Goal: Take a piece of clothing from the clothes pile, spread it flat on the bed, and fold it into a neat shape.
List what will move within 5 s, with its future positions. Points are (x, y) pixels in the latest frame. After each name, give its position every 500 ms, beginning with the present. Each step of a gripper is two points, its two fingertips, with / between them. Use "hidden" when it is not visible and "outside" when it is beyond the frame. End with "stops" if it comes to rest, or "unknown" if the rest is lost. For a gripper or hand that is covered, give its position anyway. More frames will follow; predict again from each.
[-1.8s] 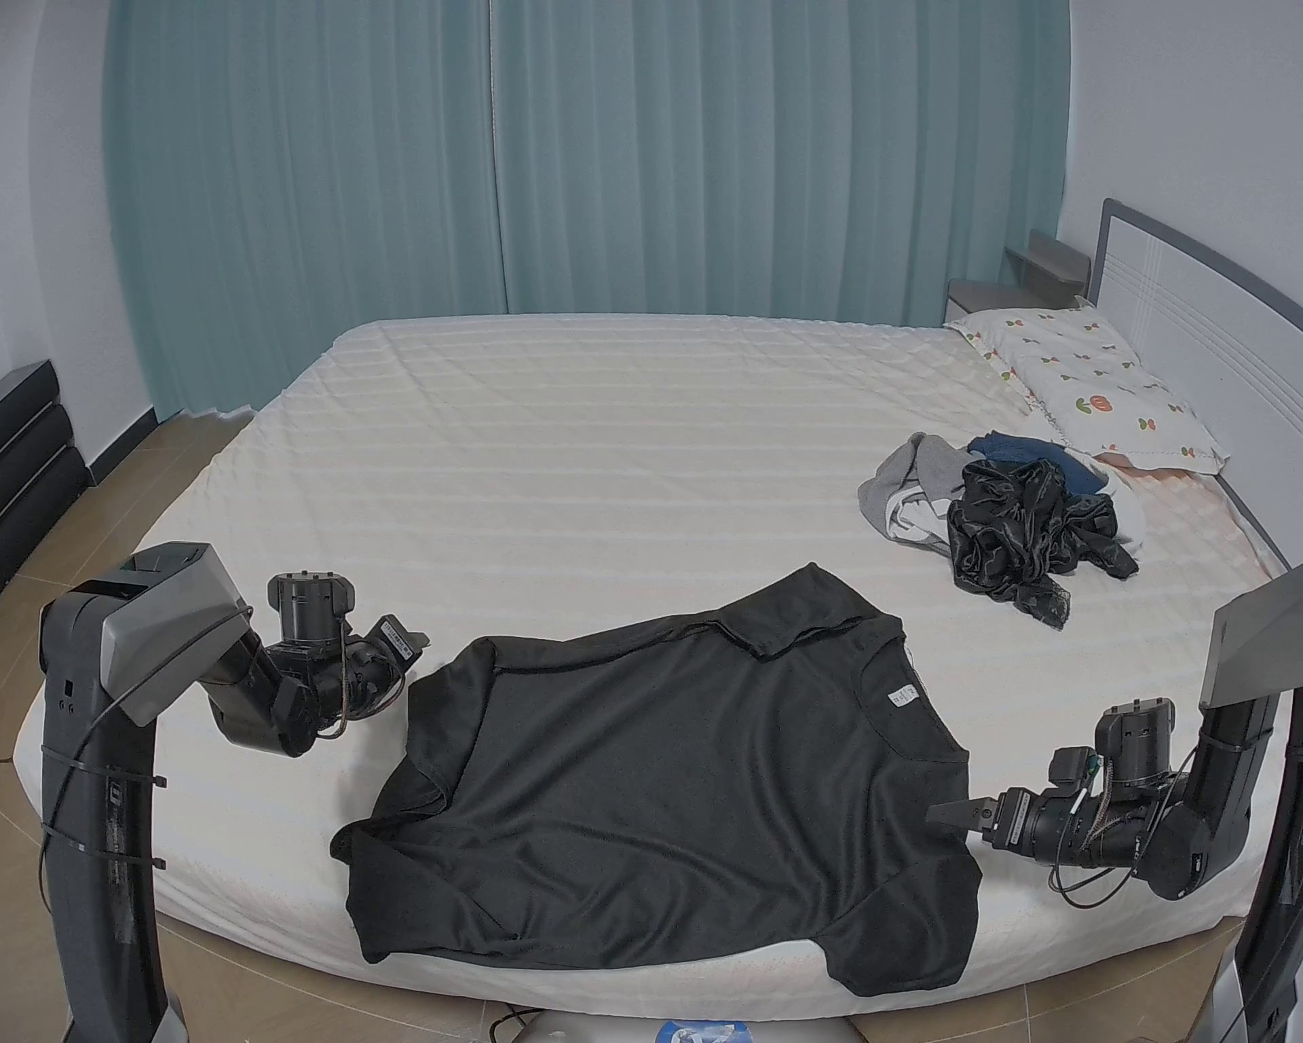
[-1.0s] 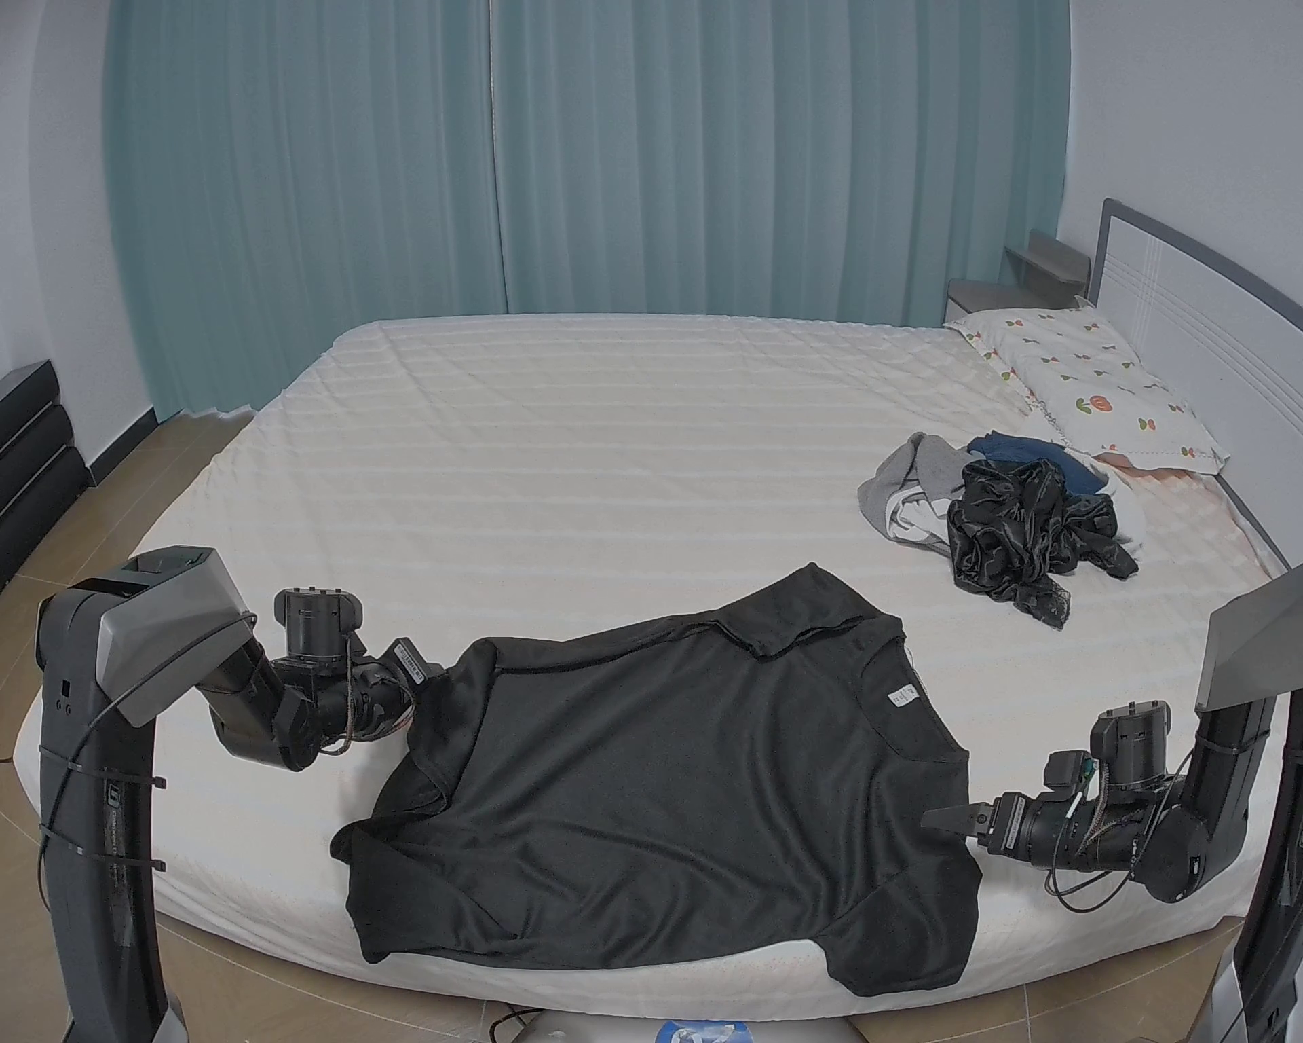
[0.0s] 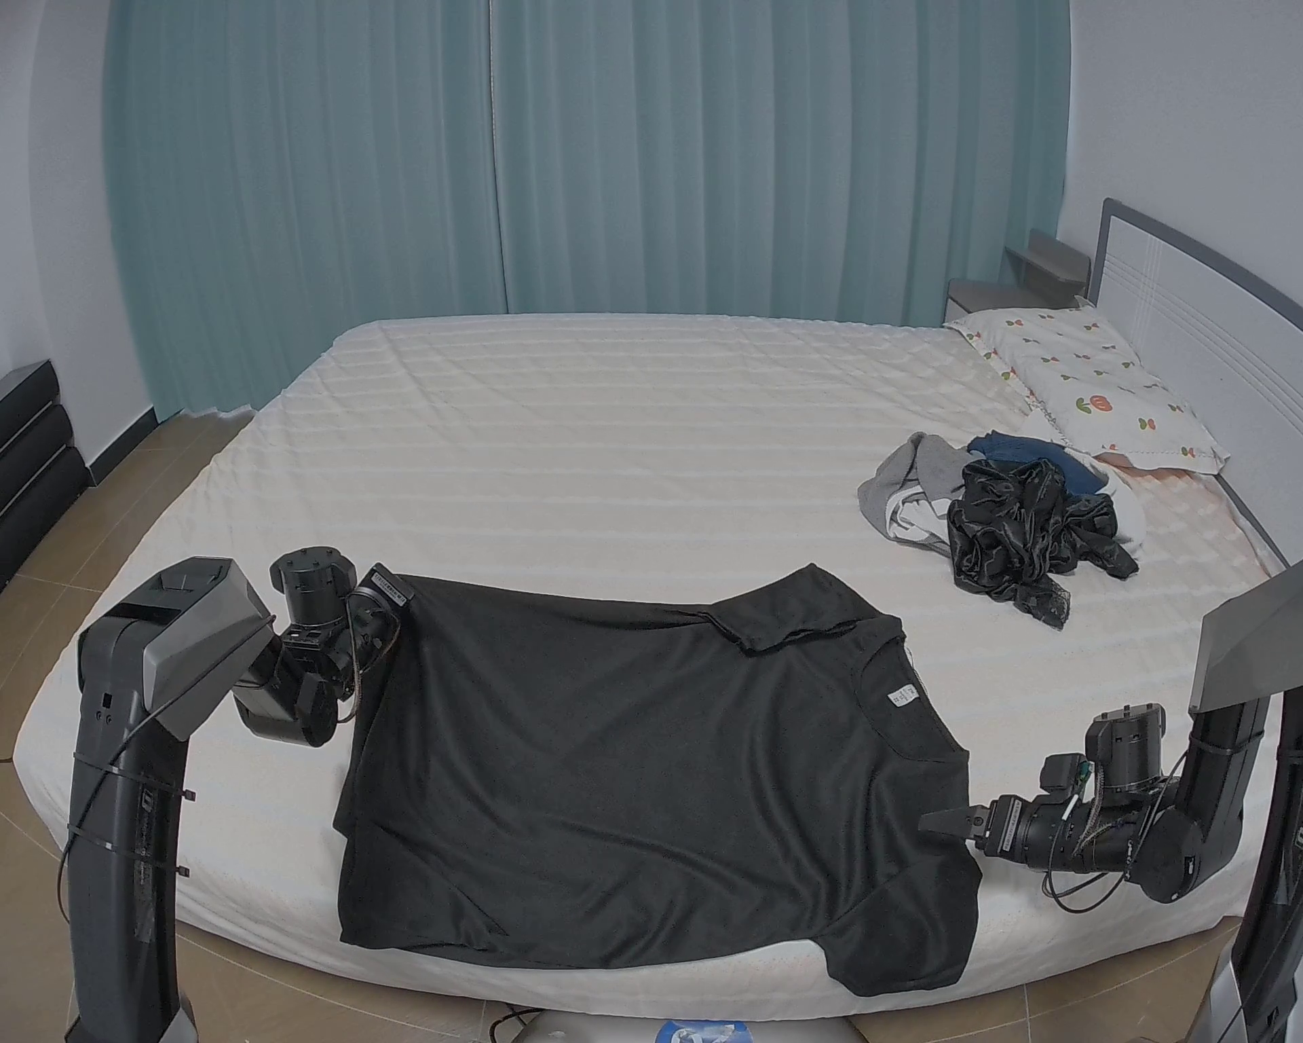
black T-shirt: (658, 776) (662, 782) (662, 782) (662, 782) (662, 782) (663, 780) (664, 778) (664, 777) (664, 779) (664, 796) (664, 812)
robot's left gripper: (391, 584)/(394, 580) (374, 612)/(417, 559) (381, 643)/(411, 578) (386, 651)/(407, 579) (385, 651)/(406, 578) (386, 651)/(407, 578) (386, 651)/(407, 578) (387, 651)/(408, 578) (382, 651)/(403, 579) (369, 649)/(391, 576) (371, 650)/(393, 577)
robot's right gripper: (924, 815)/(979, 836) (938, 759)/(988, 783) (881, 654)/(939, 687) (800, 598)/(861, 644) (786, 586)/(844, 632) (824, 540)/(827, 543) (805, 497)/(831, 519) (788, 467)/(844, 500) (815, 510)/(876, 539) (842, 543)/(902, 573) (801, 560)/(860, 595)

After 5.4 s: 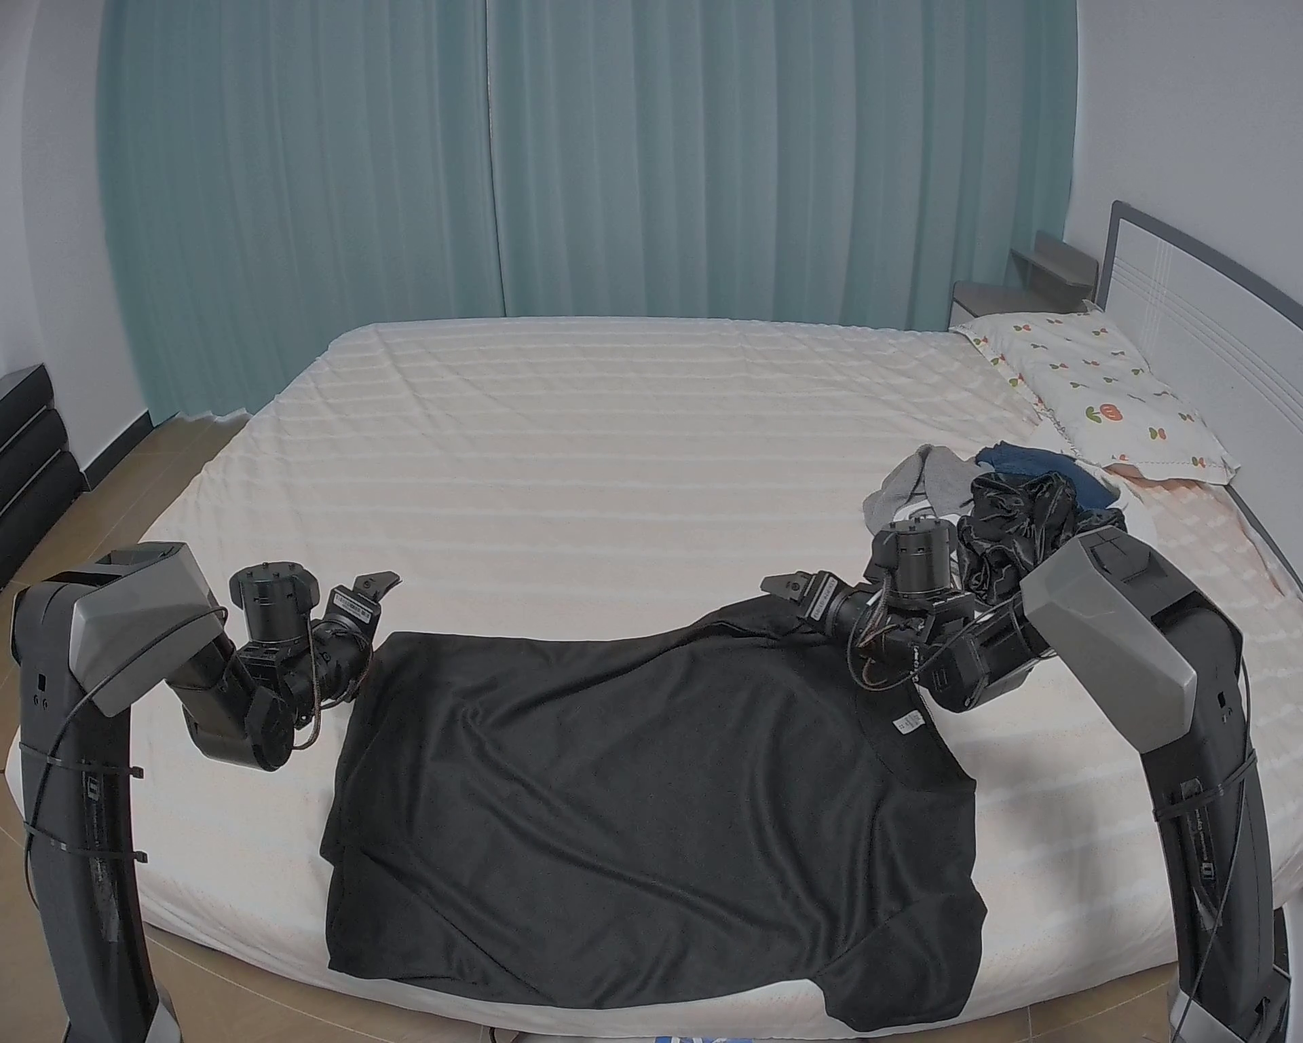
robot's left gripper: (374, 652)/(397, 579) (376, 652)/(399, 579) (379, 655)/(402, 582) (381, 659)/(404, 587) (381, 659)/(404, 587) (376, 652)/(399, 580) (376, 653)/(399, 580) (377, 654)/(400, 582) (375, 645)/(409, 580) (375, 653)/(423, 600) (373, 671)/(423, 620)
robot's right gripper: (767, 573)/(825, 613) (749, 583)/(807, 621) (738, 557)/(793, 594) (737, 485)/(795, 511) (737, 564)/(802, 579) (805, 556)/(868, 577) (816, 582)/(876, 602) (859, 580)/(862, 581) (887, 574)/(890, 575) (890, 588)/(893, 590) (888, 586)/(892, 587)

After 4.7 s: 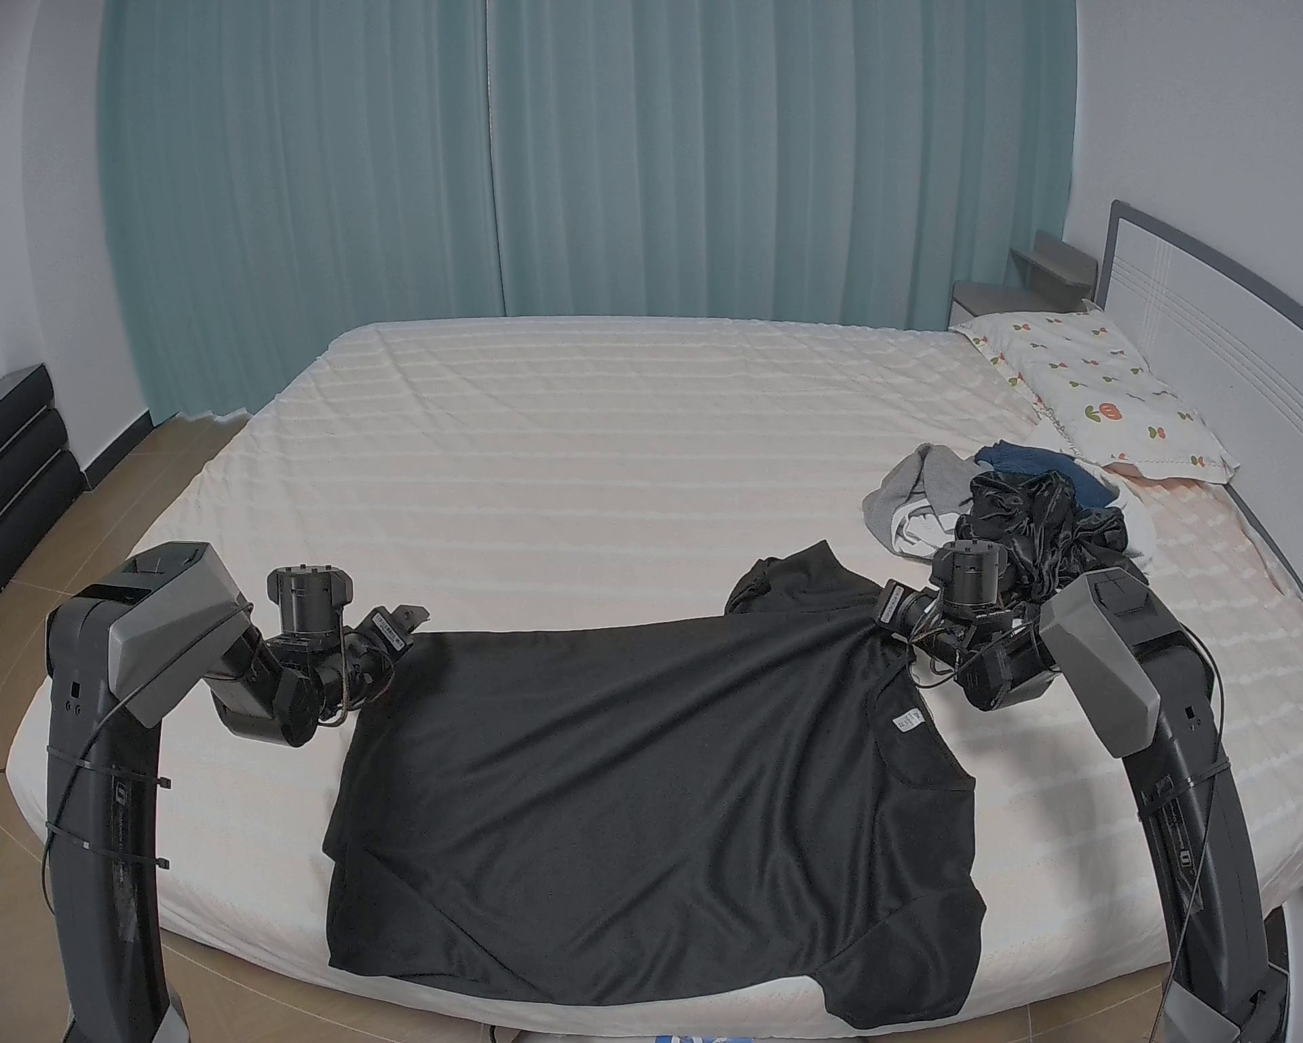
black T-shirt: (668, 797) (665, 793) (662, 789) (657, 775) (662, 772) (666, 771) (667, 755) (669, 738) (670, 723) (670, 715) (670, 713)
robot's left gripper: (373, 669)/(423, 617) (386, 649)/(408, 626) (366, 616)/(368, 613) (361, 575)/(364, 571) (369, 587)/(372, 584) (364, 616)/(401, 573) (341, 649)/(386, 594) (332, 714)/(375, 650) (359, 747)/(409, 685) (383, 753)/(458, 714) (364, 760)/(437, 721)
robot's right gripper: (891, 589)/(894, 590) (890, 585)/(893, 587) (901, 565)/(904, 567) (917, 529)/(920, 531) (903, 557)/(906, 559) (879, 551)/(927, 574) (906, 581)/(963, 609) (953, 633)/(1007, 679) (978, 703)/(1018, 758) (969, 746)/(1011, 798) (966, 753)/(1009, 805)

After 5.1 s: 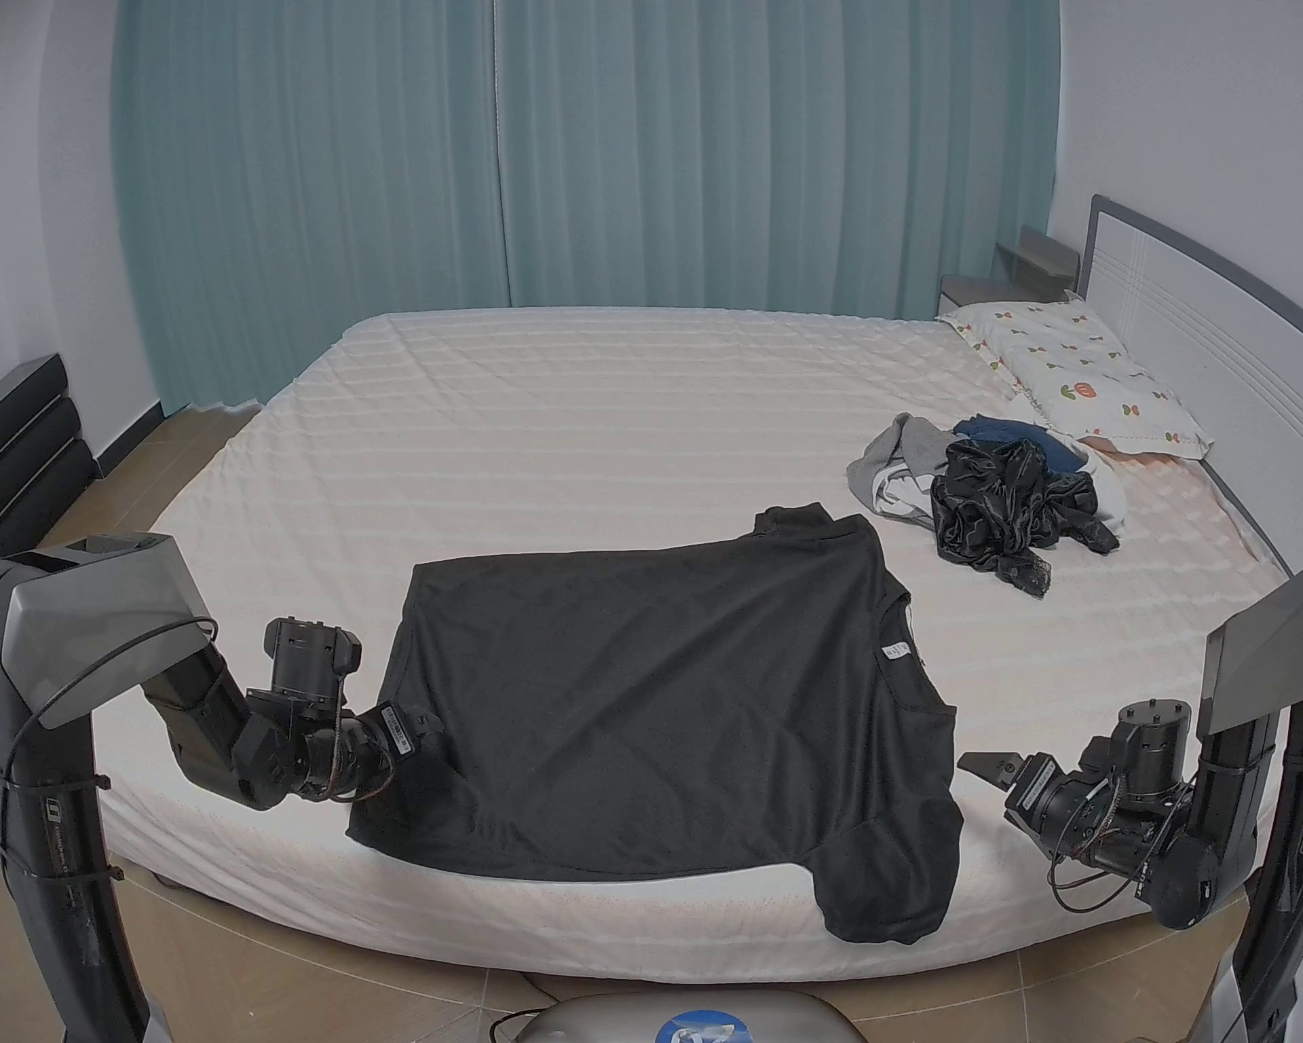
robot's left gripper: (363, 768)/(435, 729) (346, 831)/(407, 787) (352, 819)/(392, 793) (342, 845)/(346, 843) (299, 865)/(361, 852) (320, 832)/(387, 802) (345, 793)/(407, 768) (355, 804)/(417, 782) (371, 816)/(390, 810) (355, 839)/(359, 838) (340, 850)/(344, 849)
robot's right gripper: (966, 754)/(1009, 806) (966, 756)/(1010, 809) (965, 759)/(1009, 811) (965, 760)/(1009, 811) (966, 760)/(1010, 811) (965, 761)/(1009, 812) (961, 764)/(1006, 814) (959, 766)/(1004, 816) (958, 766)/(1003, 816) (958, 771)/(1003, 821) (943, 796)/(992, 840)

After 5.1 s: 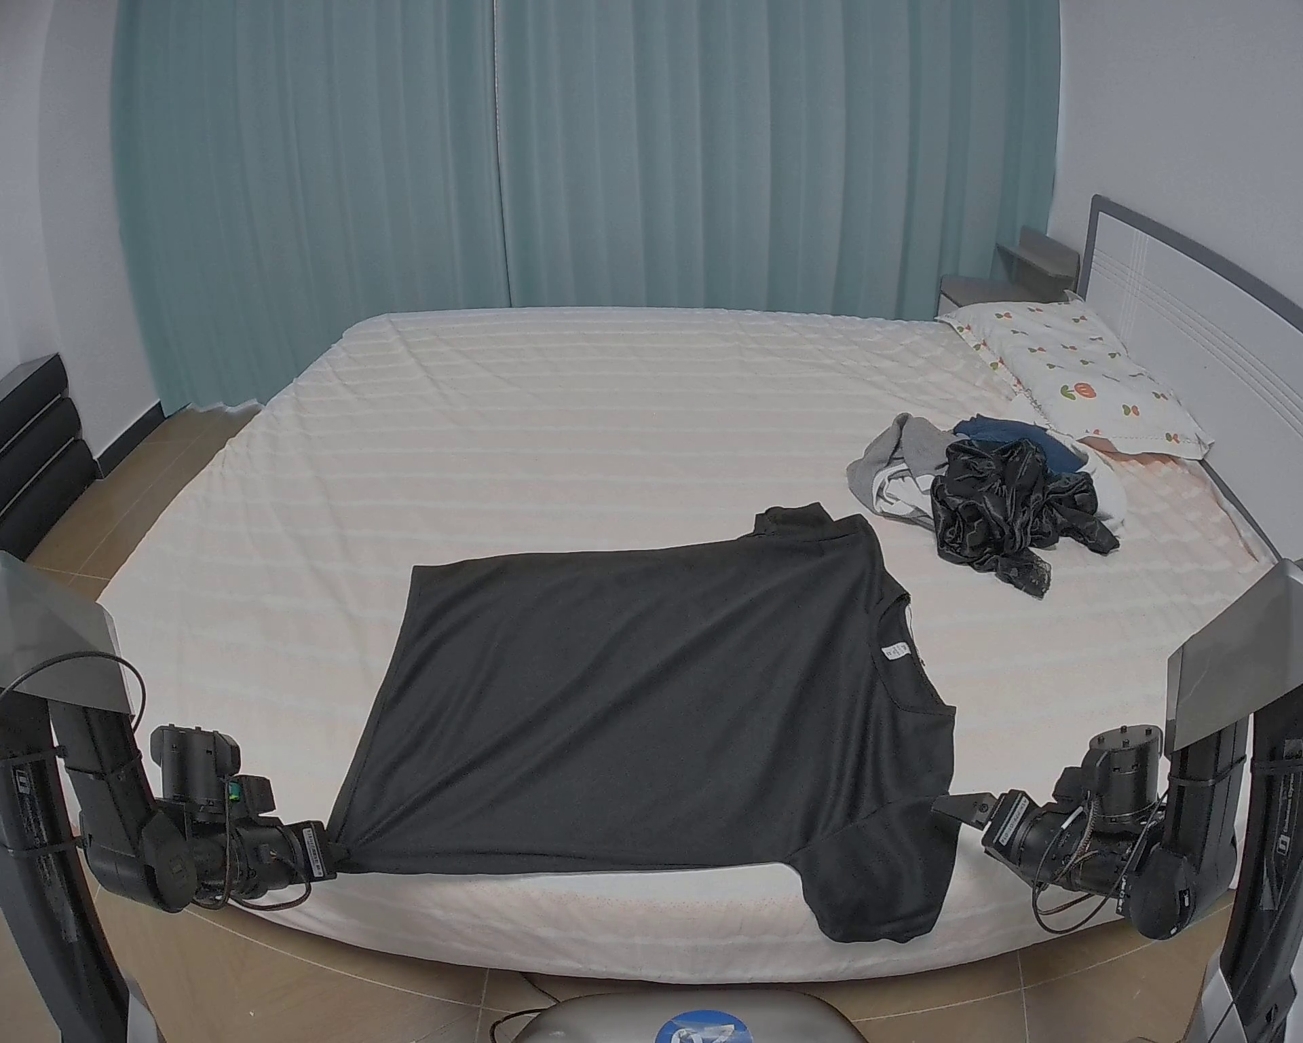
robot's left gripper: (340, 850)/(344, 849) (338, 849)/(343, 848) (336, 851)/(341, 850) (321, 843)/(326, 842) (319, 843)/(324, 842) (327, 851)/(332, 850) (329, 851)/(334, 850) (352, 837)/(357, 836) (363, 831)/(367, 829) (361, 823)/(365, 821) (352, 816)/(356, 814)
robot's right gripper: (938, 795)/(987, 838) (928, 837)/(957, 850) (958, 873)/(961, 874) (967, 914)/(970, 914) (961, 915)/(969, 915) (943, 821)/(1002, 835) (955, 794)/(967, 798) (976, 730)/(979, 731) (935, 669)/(986, 694) (946, 742)/(993, 763) (918, 832)/(967, 837)

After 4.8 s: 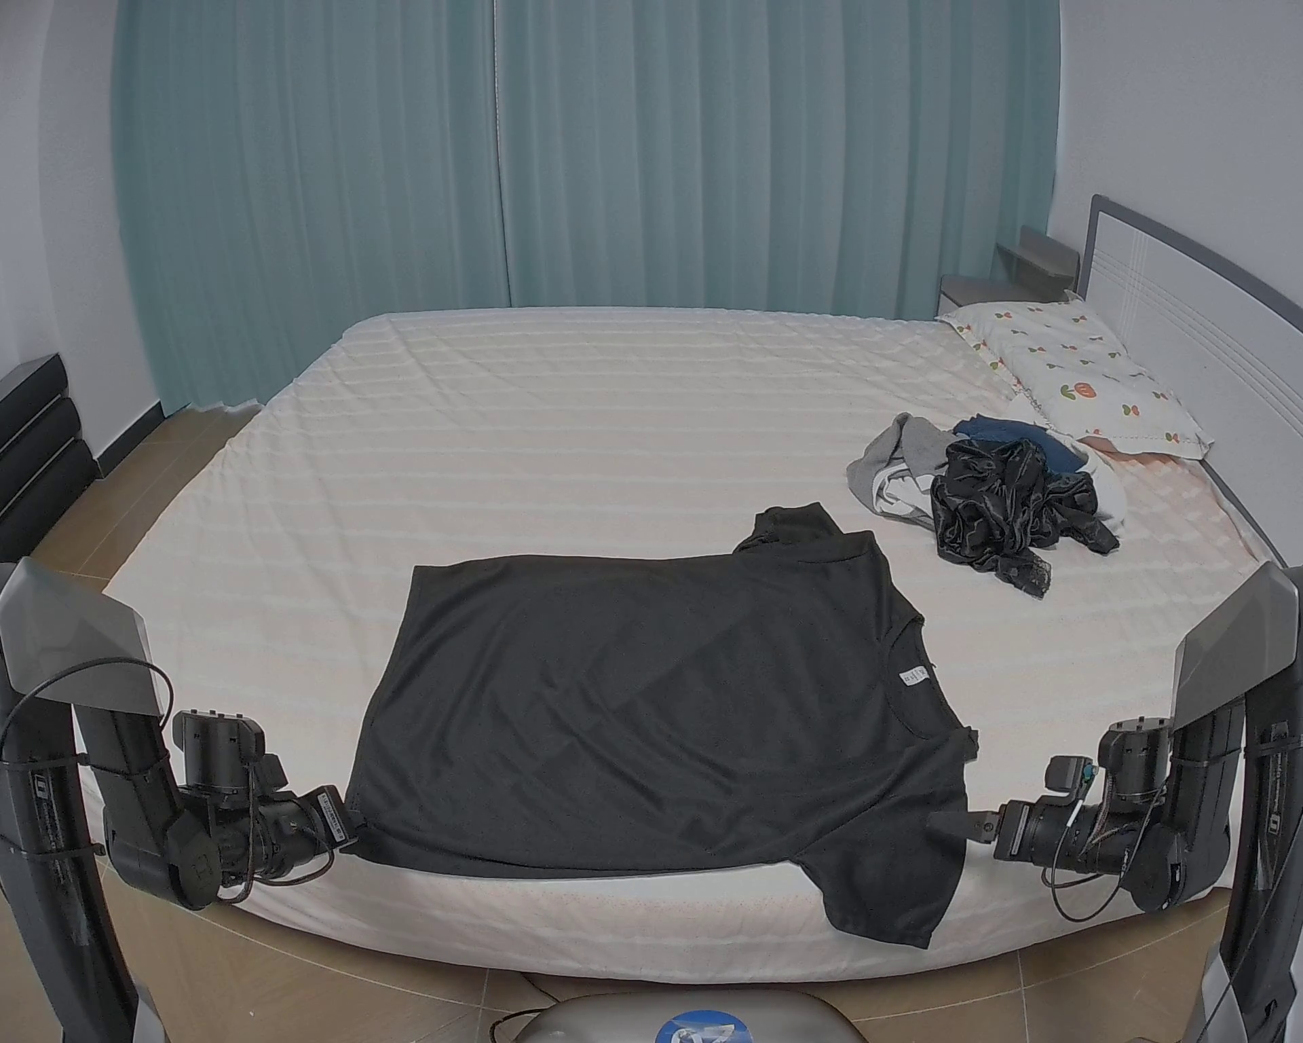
black T-shirt: (670, 719) (670, 717) (672, 717) (675, 722) (674, 738) (667, 756) (665, 745) (664, 727) stops
robot's left gripper: (355, 817)/(360, 815) (351, 814)/(355, 812) (342, 807)/(346, 805) (322, 810)/(327, 809) (303, 826)/(309, 826) (302, 874)/(307, 875) (304, 879)/(310, 880) (306, 789)/(311, 787) (323, 743)/(328, 740) (320, 733)/(324, 730) (324, 729)/(328, 726)
robot's right gripper: (929, 819)/(977, 825) (922, 843)/(954, 845) (963, 858)/(966, 858) (974, 886)/(977, 886) (985, 919)/(987, 918) (990, 927)/(993, 926) (991, 913)/(994, 912) (995, 808)/(998, 808) (1003, 760)/(1005, 760) (1007, 747)/(1009, 747) (1001, 744)/(1004, 745)

